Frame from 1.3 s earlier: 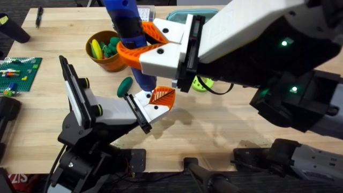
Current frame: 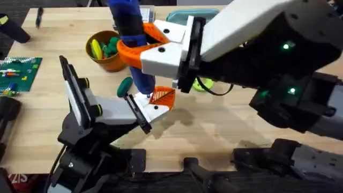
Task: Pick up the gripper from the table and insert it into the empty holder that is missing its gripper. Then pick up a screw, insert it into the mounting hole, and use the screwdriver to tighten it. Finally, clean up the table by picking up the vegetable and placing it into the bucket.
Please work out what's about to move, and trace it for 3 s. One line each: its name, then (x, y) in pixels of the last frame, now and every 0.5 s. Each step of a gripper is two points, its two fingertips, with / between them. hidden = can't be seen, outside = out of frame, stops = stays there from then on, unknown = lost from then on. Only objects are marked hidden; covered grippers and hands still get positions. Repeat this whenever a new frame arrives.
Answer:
blue electric screwdriver: (132, 38) (133, 37) (133, 36) (134, 35) (135, 34) (136, 31) (140, 25)
right gripper: (118, 45)/(127, 33) (118, 43)/(127, 32) (118, 42)/(127, 31) (118, 41)/(128, 29) (118, 40)/(128, 28) (120, 37)/(130, 25) (124, 32)/(135, 20)

